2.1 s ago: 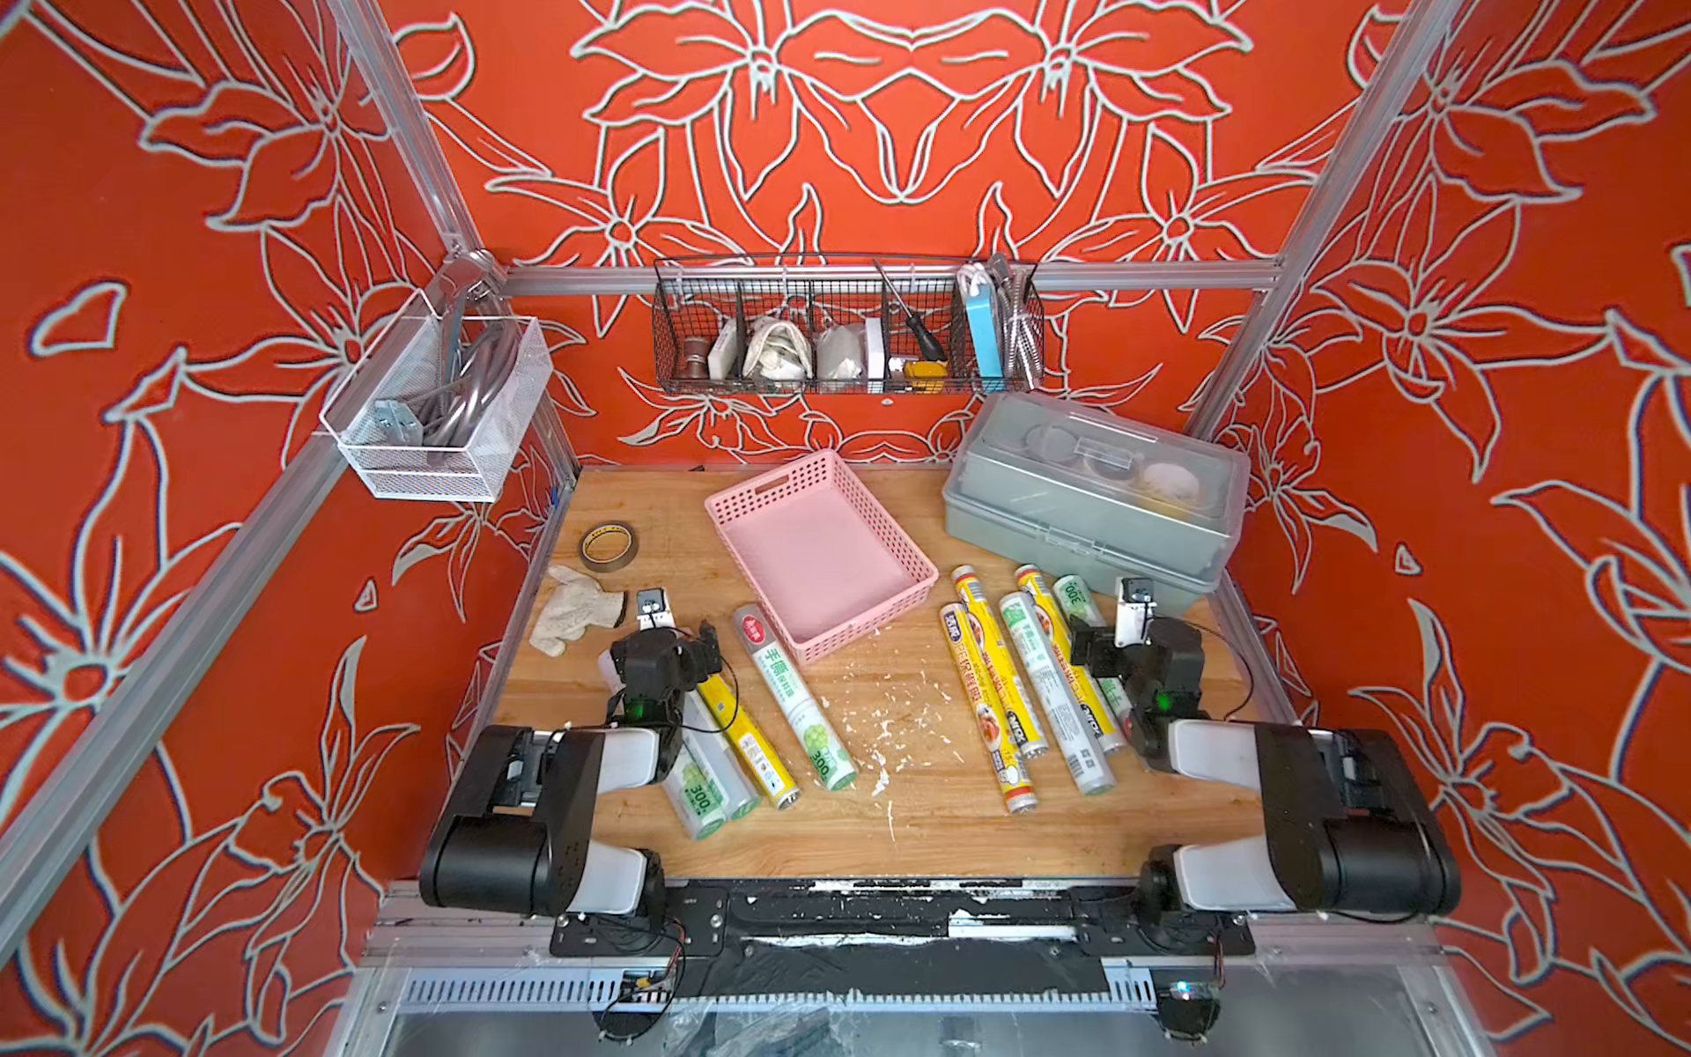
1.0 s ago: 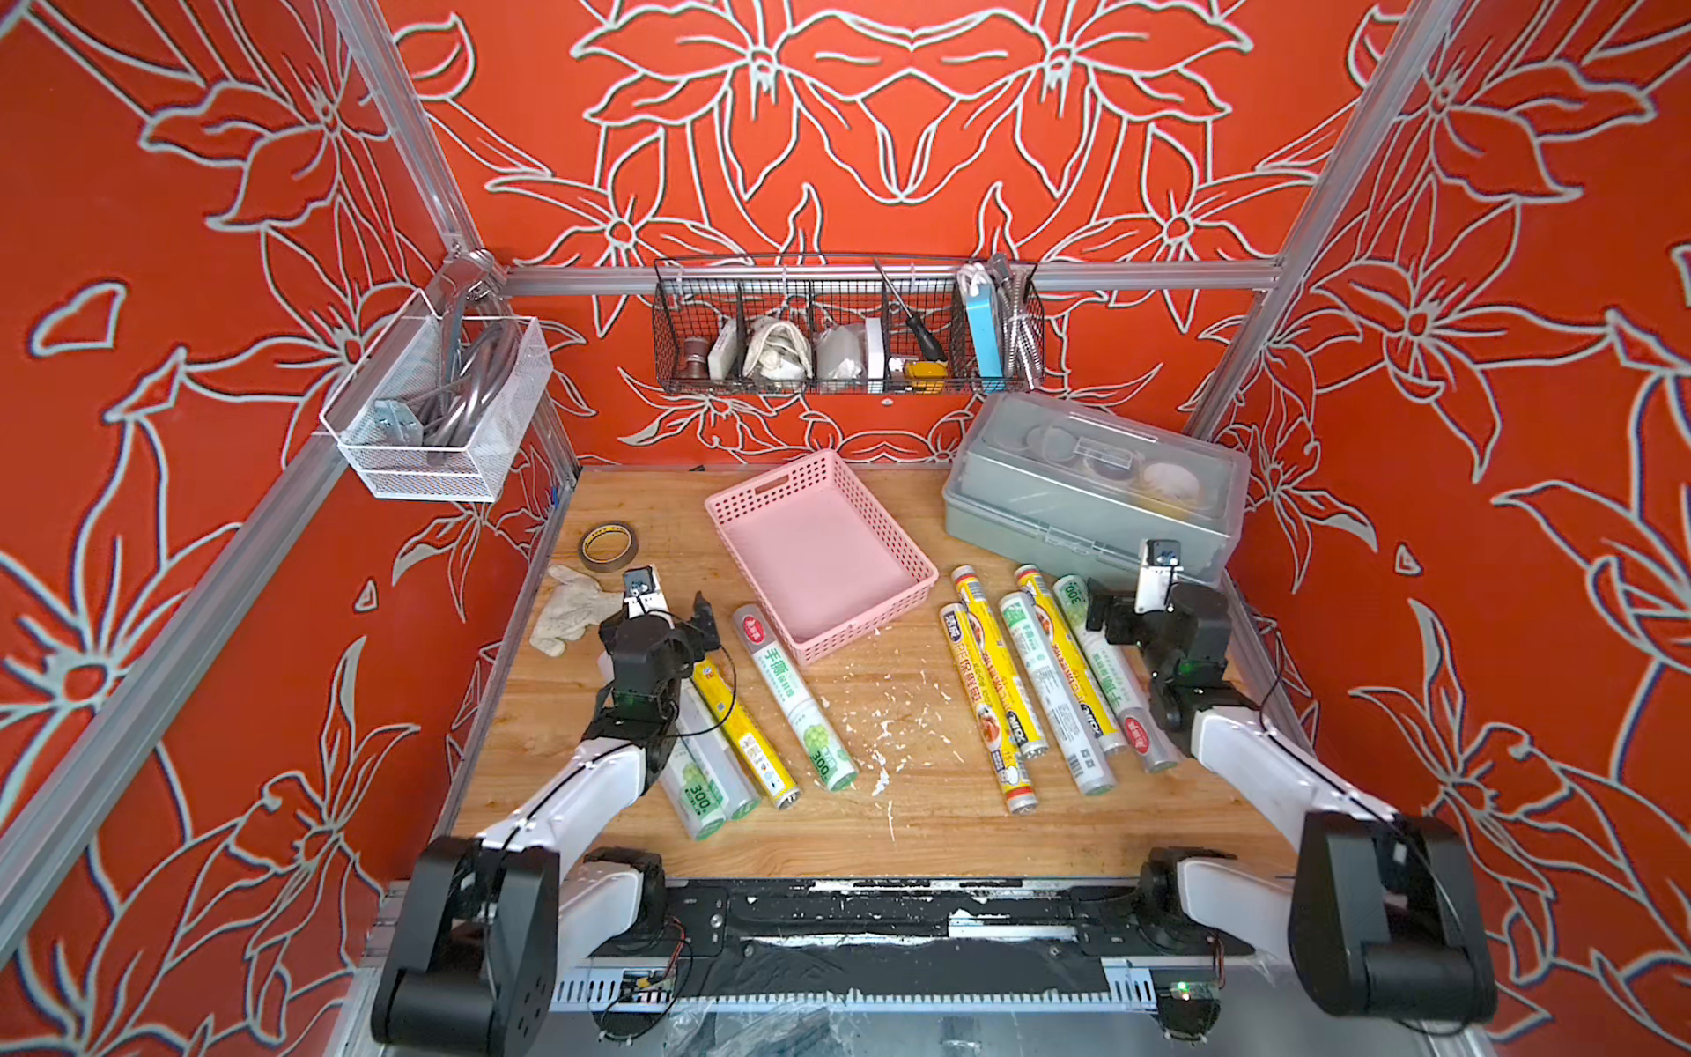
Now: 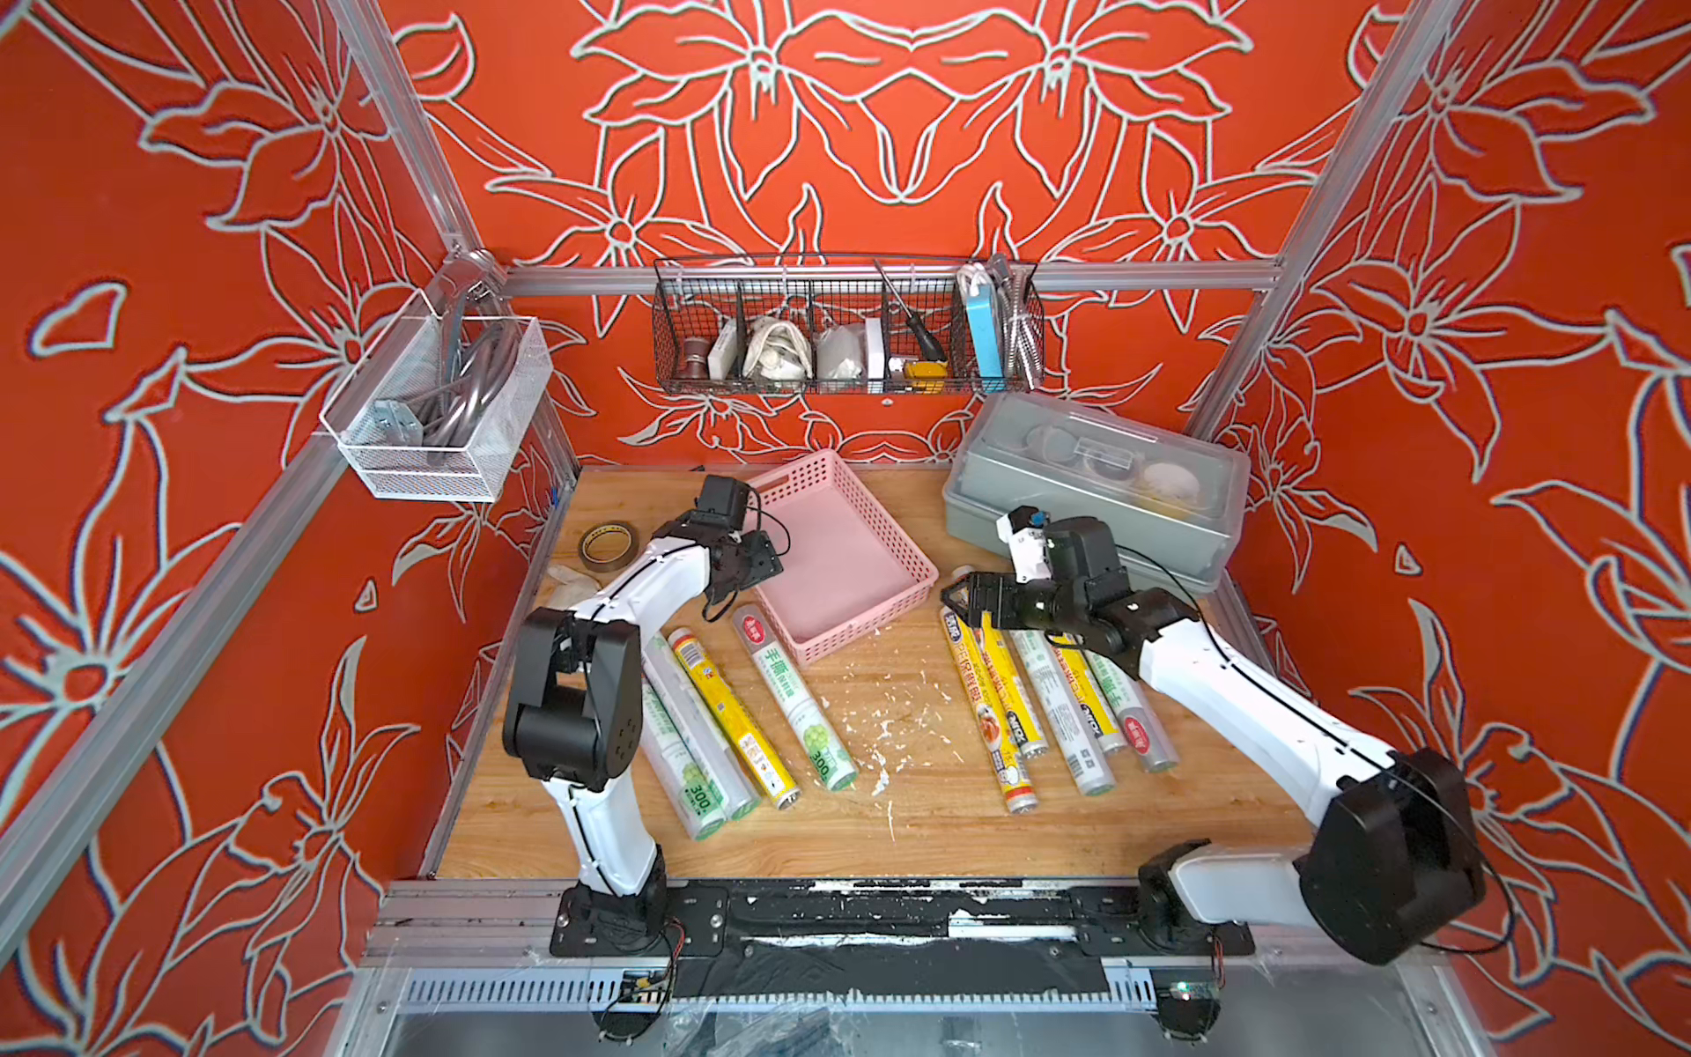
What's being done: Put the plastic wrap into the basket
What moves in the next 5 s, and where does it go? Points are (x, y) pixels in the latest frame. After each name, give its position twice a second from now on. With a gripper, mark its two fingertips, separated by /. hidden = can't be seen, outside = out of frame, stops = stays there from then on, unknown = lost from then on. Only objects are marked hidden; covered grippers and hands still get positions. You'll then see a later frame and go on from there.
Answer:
pink plastic basket: (819, 552) (824, 555) (830, 558) (841, 581) (859, 608) (871, 638) (875, 653) stops
white and green plastic wrap roll: (793, 695) (793, 695) (793, 695) (786, 701) (777, 706) (760, 715) stops
yellow plastic wrap roll: (735, 716) (735, 716) (735, 716) (735, 716) (735, 716) (718, 727) (706, 737) stops
pale green wrap roll with red logo: (698, 724) (698, 724) (698, 724) (698, 724) (698, 724) (684, 730) (667, 741) stops
white and green plastic wrap roll: (661, 743) (661, 743) (661, 743) (661, 743) (661, 743) (648, 750) (630, 761) (617, 765) stops
robot's left gripper: (733, 582)/(773, 562) (762, 591)/(778, 584) (776, 608)/(785, 604) (771, 628)/(779, 624) (785, 653)/(793, 651) (793, 687)/(801, 685) (777, 712)/(811, 707) (715, 679)/(754, 664) (713, 705)/(748, 688) (725, 714)/(760, 697) (728, 721)/(767, 700)
robot's right gripper: (945, 596)/(994, 597) (946, 610)/(997, 609) (969, 629)/(1025, 628) (987, 655)/(1047, 652) (996, 669)/(1054, 667) (1012, 692)/(1064, 689) (1010, 692)/(1059, 689) stops

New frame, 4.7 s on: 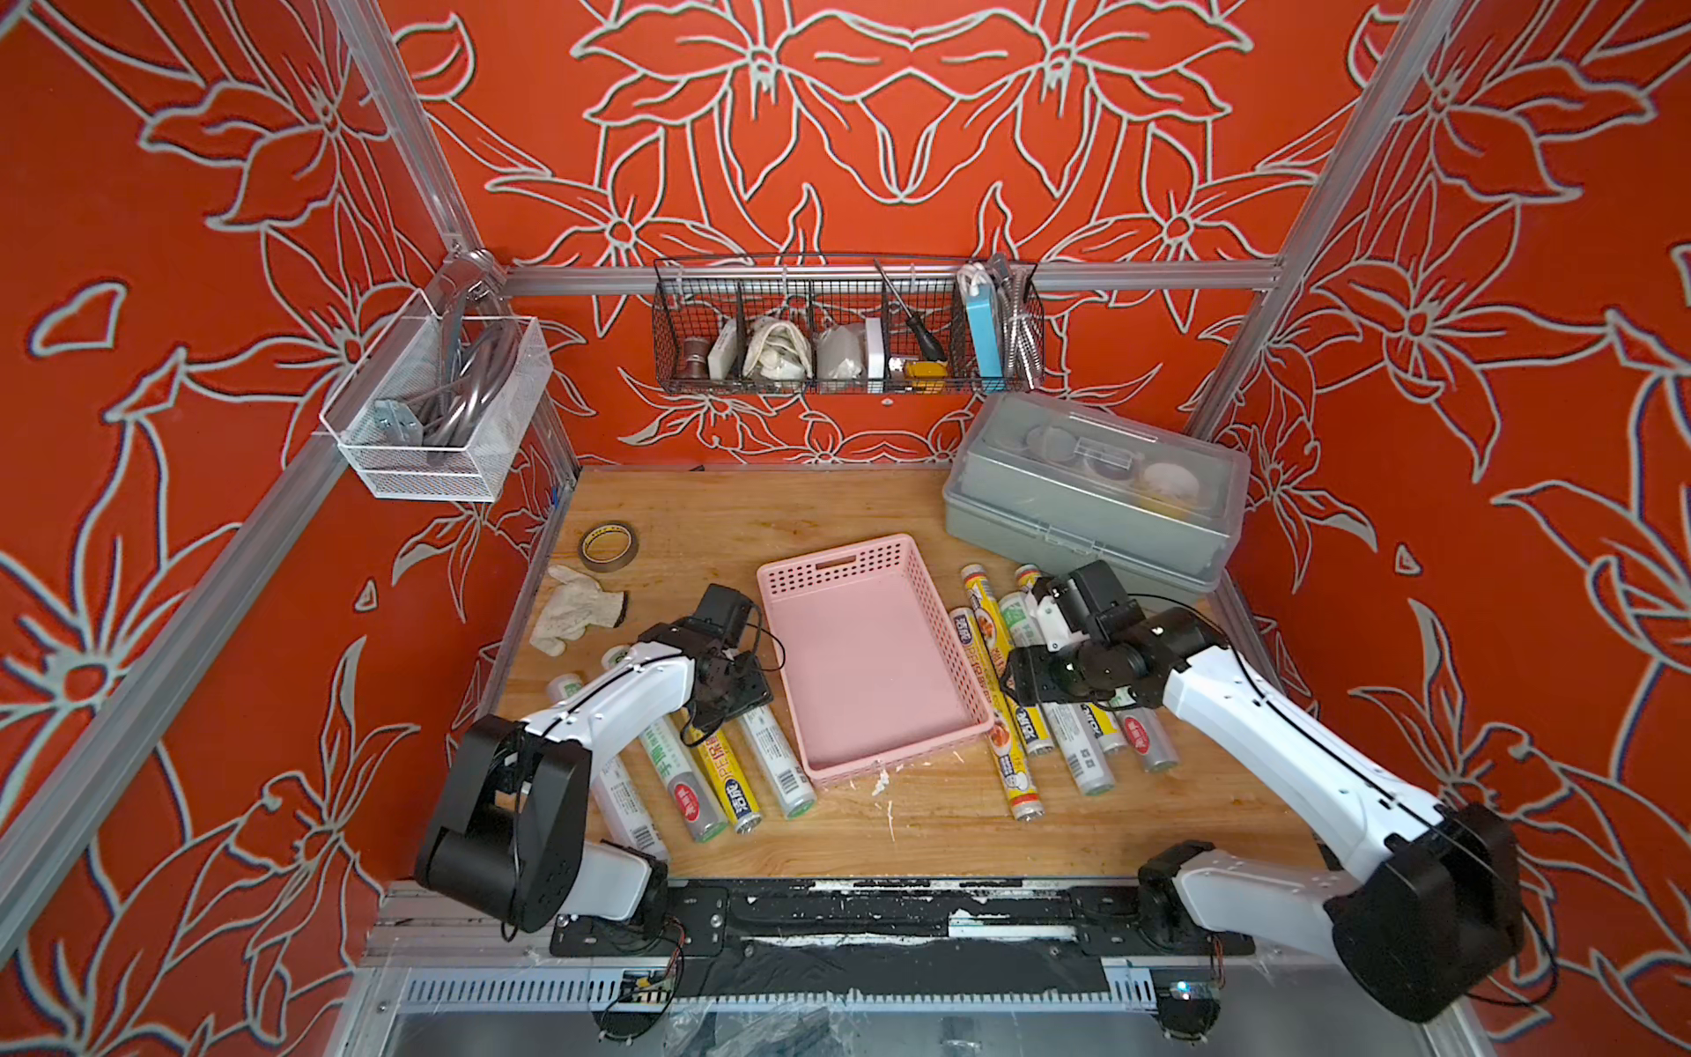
white and green plastic wrap roll: (756, 719) (753, 719) (752, 700) (750, 670) (762, 624) (809, 630) (819, 644) (821, 655) (819, 669) (816, 682) (813, 686)
robot's left gripper: (728, 714)/(763, 696) (729, 726)/(770, 705) (736, 719)/(765, 705) (727, 663)/(758, 651) (744, 602)/(777, 590) (794, 620)/(825, 610) (804, 633)/(834, 624) (805, 639)/(835, 630) (806, 653)/(837, 645) (802, 669)/(833, 660) (792, 680)/(824, 671)
robot's right gripper: (1004, 686)/(1051, 683) (1003, 686)/(1051, 683) (1003, 686)/(1051, 683) (1010, 683)/(1059, 679) (1031, 670)/(1082, 667) (1032, 672)/(1081, 670) (1014, 685)/(1057, 683) (1015, 718)/(1058, 717) stops

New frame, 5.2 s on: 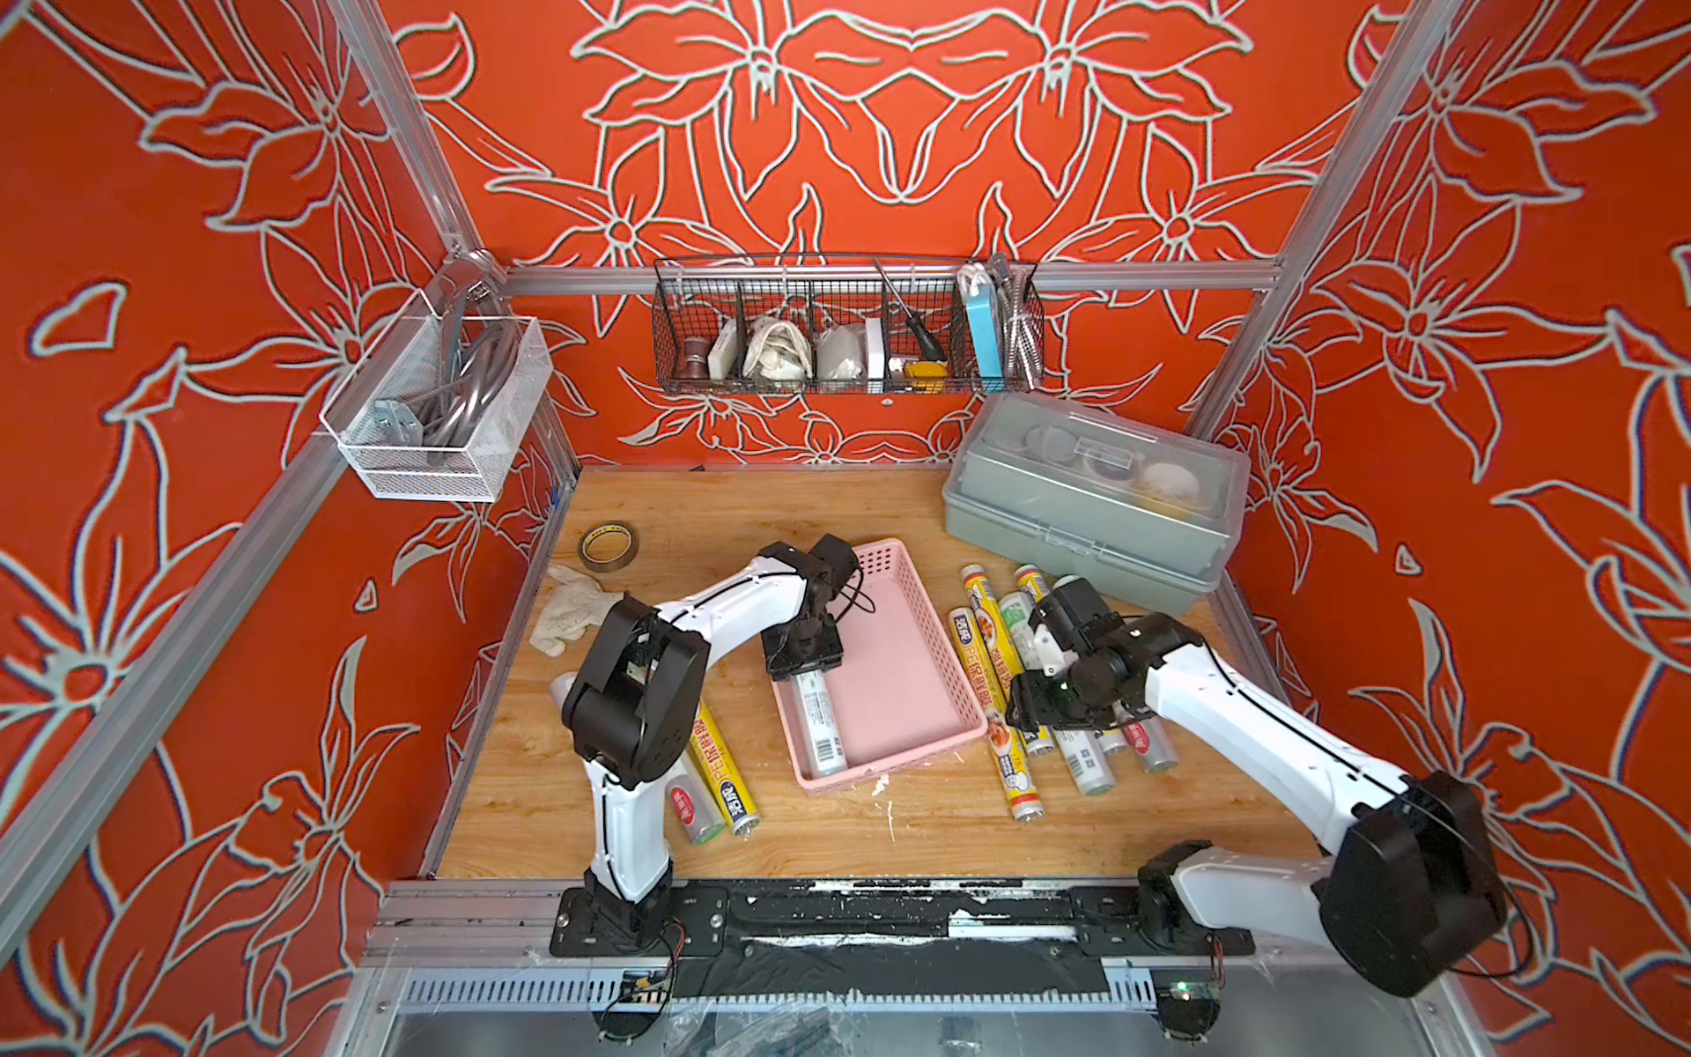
yellow plastic wrap roll: (996, 713) (996, 713) (996, 713) (996, 713) (996, 713) (996, 713) (996, 713) (1003, 680) (976, 636) (891, 632) (859, 645)
robot's left gripper: (789, 678)/(822, 669) (783, 676)/(824, 667) (780, 628)/(830, 617) (737, 623)/(793, 612) (712, 619)/(770, 606) (706, 627)/(764, 613) (696, 638)/(752, 621) stops
robot's right gripper: (1010, 720)/(1053, 719) (1010, 719)/(1054, 718) (1004, 712)/(1047, 709) (989, 704)/(1028, 699) (978, 708)/(1015, 702) (979, 713)/(1013, 706) (980, 723)/(1009, 717) (993, 696)/(1018, 691) (964, 623)/(990, 618) (871, 637)/(895, 633) (843, 657)/(867, 653)

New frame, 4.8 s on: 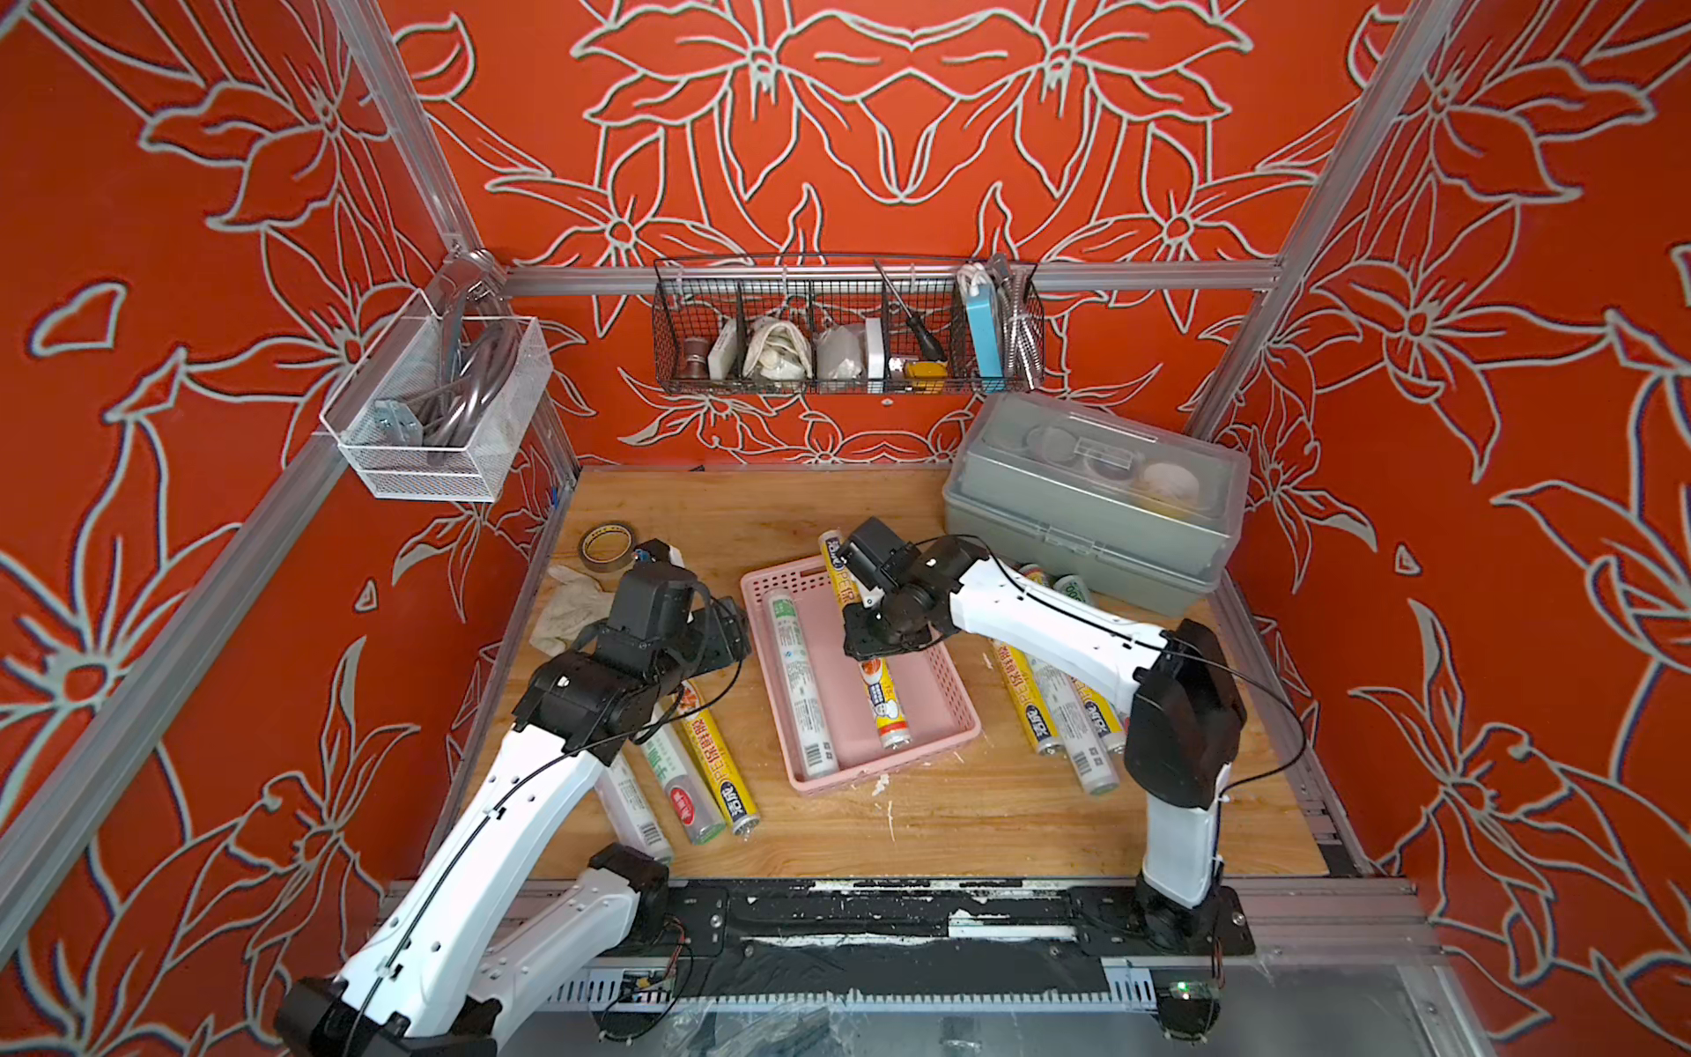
yellow plastic wrap roll: (864, 639) (851, 653) (848, 669) (843, 679) (838, 681) (834, 682) stops
robot's left gripper: (690, 634)/(744, 616) (683, 638)/(738, 620) (682, 639)/(737, 620) (682, 639)/(737, 620) (678, 648)/(734, 630) (674, 656)/(731, 635) (677, 681)/(733, 659) (679, 716)/(731, 692) (683, 727)/(729, 702) (687, 742)/(730, 718) (701, 743)/(734, 724)
robot's right gripper: (851, 649)/(874, 645) (834, 663)/(858, 660) (829, 675)/(852, 671) (825, 694)/(851, 689) (828, 682)/(866, 674) (842, 647)/(877, 638) (877, 658)/(914, 645) (923, 658)/(960, 646) (932, 658)/(968, 646) (944, 654)/(982, 644) (948, 661)/(985, 651)

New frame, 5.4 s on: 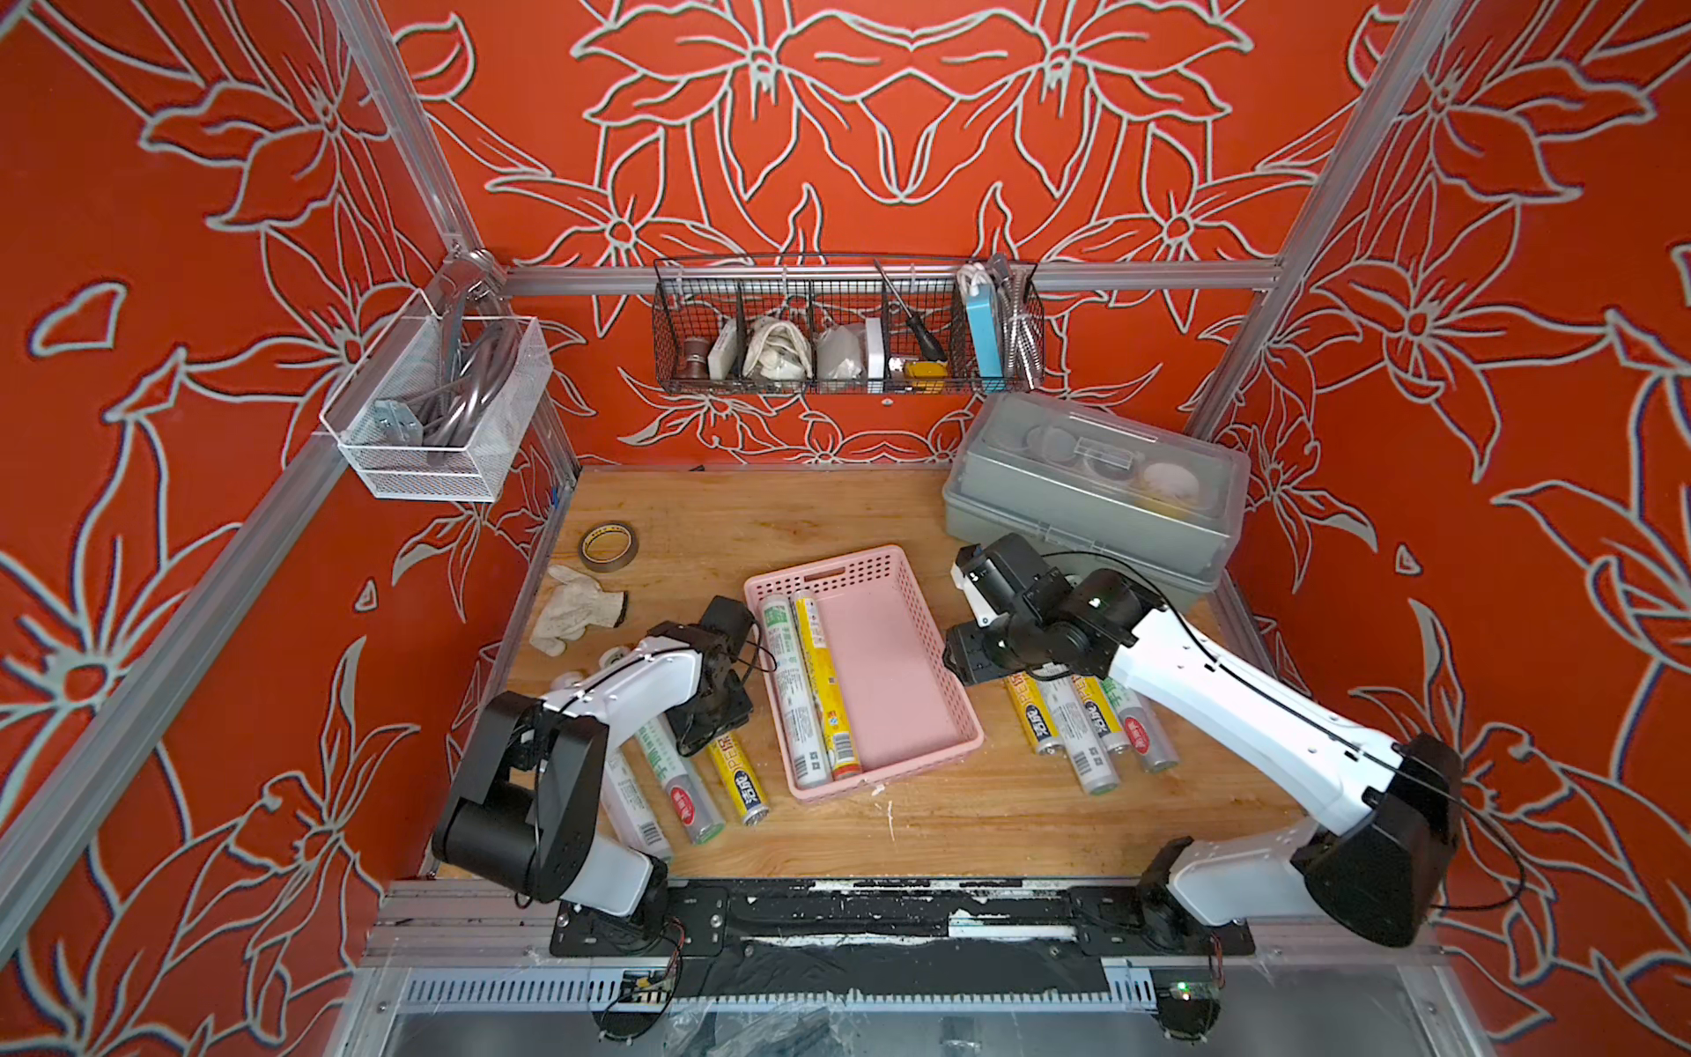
yellow plastic wrap roll: (713, 732) (713, 664) (781, 625) (829, 628) (846, 661) (850, 675) stops
robot's left gripper: (703, 737)/(727, 724) (692, 671)/(718, 658) (776, 620)/(805, 613) (821, 645)/(847, 638) (834, 668)/(860, 661) stops
robot's right gripper: (949, 660)/(986, 650) (962, 661)/(1000, 652) (986, 657)/(1024, 650) (994, 656)/(1032, 650) stops

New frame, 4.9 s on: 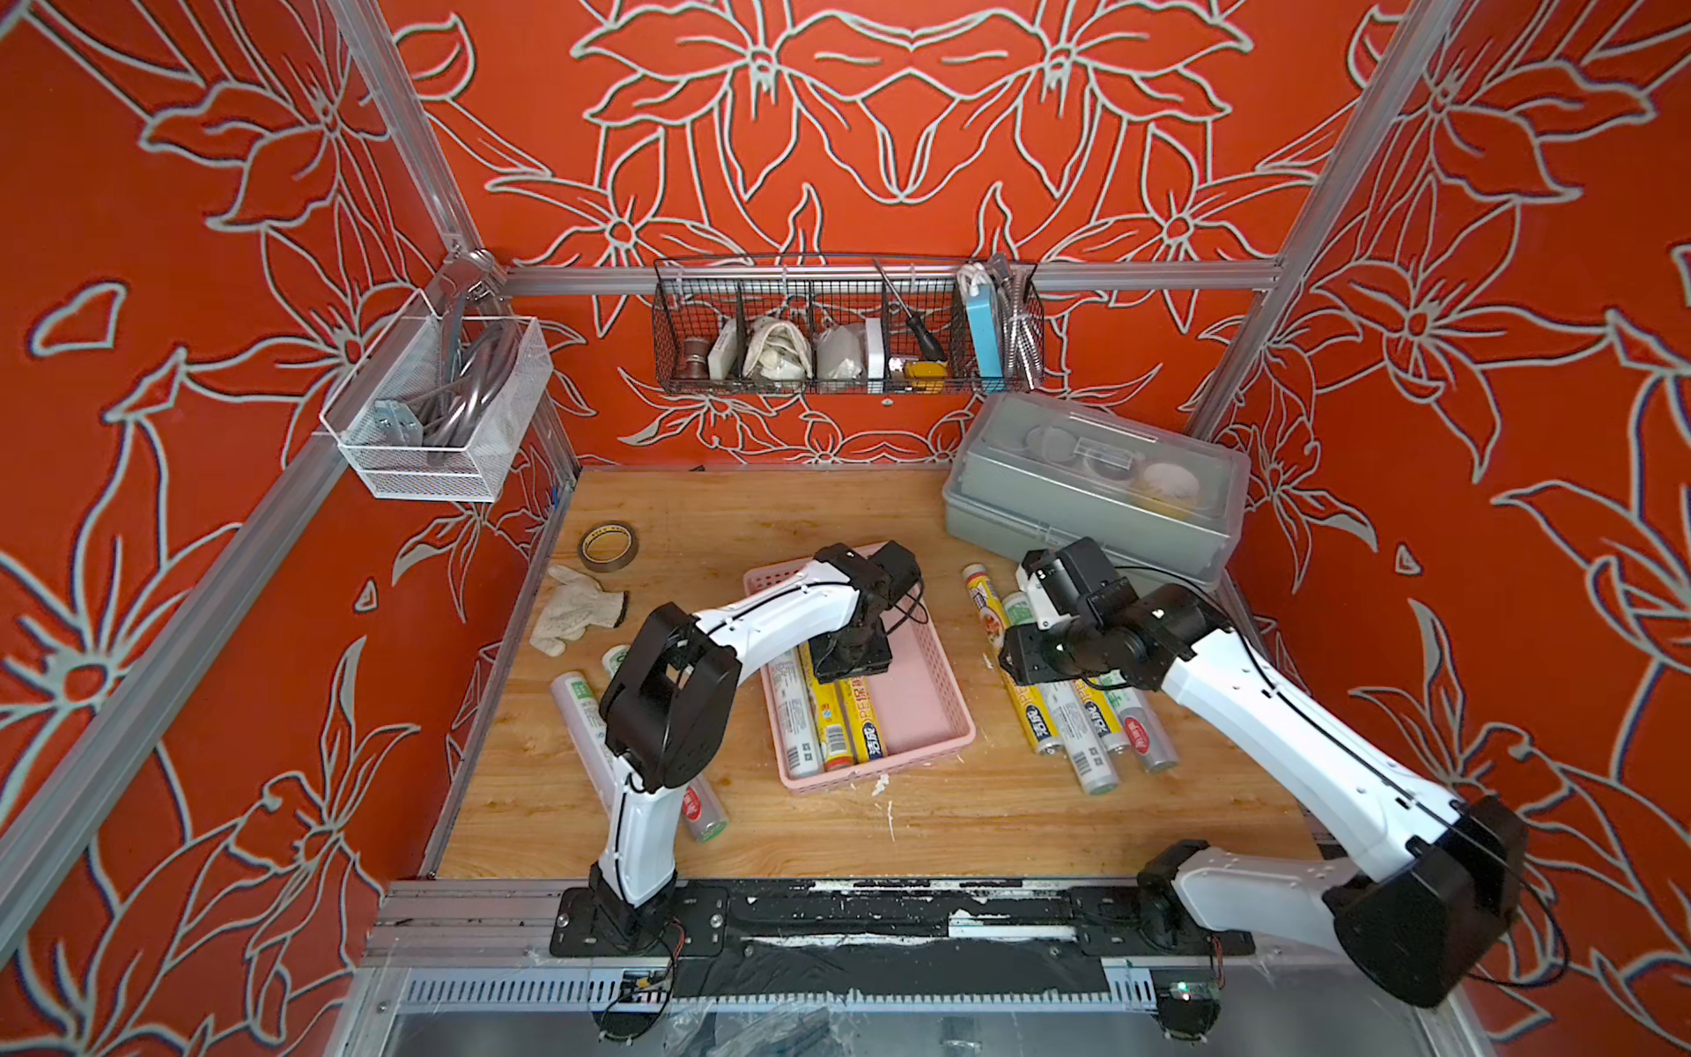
yellow plastic wrap roll: (1012, 658) (1012, 658) (1012, 658) (1012, 658) (1007, 658) (1004, 658) (1004, 659) (1006, 653) (1013, 618) (972, 605) (925, 616)
robot's left gripper: (831, 679)/(864, 672) (825, 669)/(859, 664) (776, 644)/(814, 637) (709, 679)/(746, 668) (697, 682)/(734, 669) stops
robot's right gripper: (1005, 660)/(1043, 655) (1010, 663)/(1049, 658) (1022, 676)/(1061, 673) (1010, 682)/(1046, 677) (997, 685)/(1032, 679) (995, 683)/(1026, 677) (992, 676)/(1021, 670) (993, 670)/(1018, 665) (1005, 637)/(1030, 632) (954, 620)/(980, 617) (908, 632)/(932, 632)

